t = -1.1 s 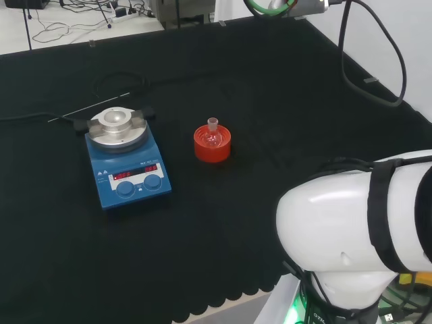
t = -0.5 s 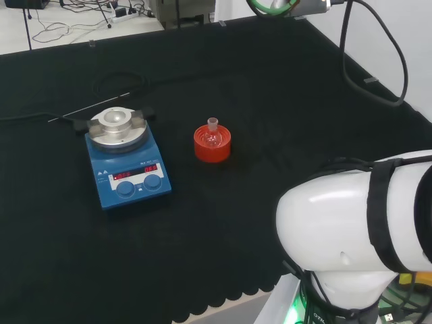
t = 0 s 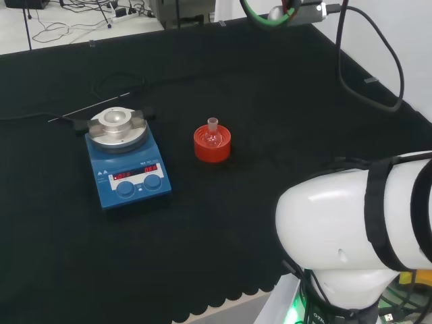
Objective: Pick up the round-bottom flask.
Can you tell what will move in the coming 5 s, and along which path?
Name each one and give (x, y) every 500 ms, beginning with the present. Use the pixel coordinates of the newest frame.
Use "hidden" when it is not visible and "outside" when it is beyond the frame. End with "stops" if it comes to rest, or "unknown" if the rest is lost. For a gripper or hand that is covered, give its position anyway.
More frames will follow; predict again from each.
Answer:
robot's hand: outside outside (234, 23) (229, 65) (222, 97) (216, 103) (213, 114) (212, 116) (212, 122) stops

